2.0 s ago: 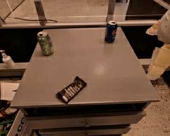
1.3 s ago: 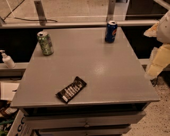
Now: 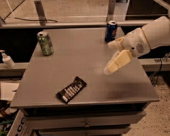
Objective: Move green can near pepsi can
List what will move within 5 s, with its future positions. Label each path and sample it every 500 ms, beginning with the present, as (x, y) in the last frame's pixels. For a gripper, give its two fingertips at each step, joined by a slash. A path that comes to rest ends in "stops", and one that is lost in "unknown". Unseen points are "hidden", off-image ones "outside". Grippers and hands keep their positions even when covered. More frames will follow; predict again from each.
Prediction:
green can: (45, 44) (45, 44) (45, 44) (45, 44) (45, 44) (45, 44) (45, 44) (45, 44) (45, 44) (47, 43) (51, 41)
robot gripper: (106, 73)/(108, 45) (98, 71)/(102, 46) (90, 69)/(93, 44) (74, 67)/(81, 45) (65, 66)/(74, 46) (56, 63)/(67, 42) (47, 59)/(59, 39) (41, 57)/(54, 38) (39, 54)/(49, 39) (42, 50)/(51, 40) (47, 47)/(55, 39)

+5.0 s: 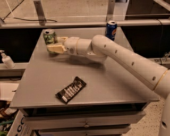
green can: (51, 41) (65, 41) (74, 41) (81, 40) (88, 39) (97, 37) (106, 35) (111, 36) (115, 37) (116, 35) (117, 34)
robot gripper: (47, 47)/(55, 39) (61, 48)/(69, 40) (70, 47)/(79, 39) (77, 46)/(86, 39) (84, 45)/(93, 38) (92, 42)/(102, 36) (101, 40)/(111, 34) (105, 41)/(116, 35) (109, 42)/(120, 37) (110, 39)/(121, 35) (111, 38)/(121, 33)

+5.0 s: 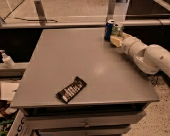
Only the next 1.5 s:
robot gripper: (111, 38)/(121, 33) (111, 39)/(122, 34) (109, 40)/(125, 35) (106, 42)/(131, 34)

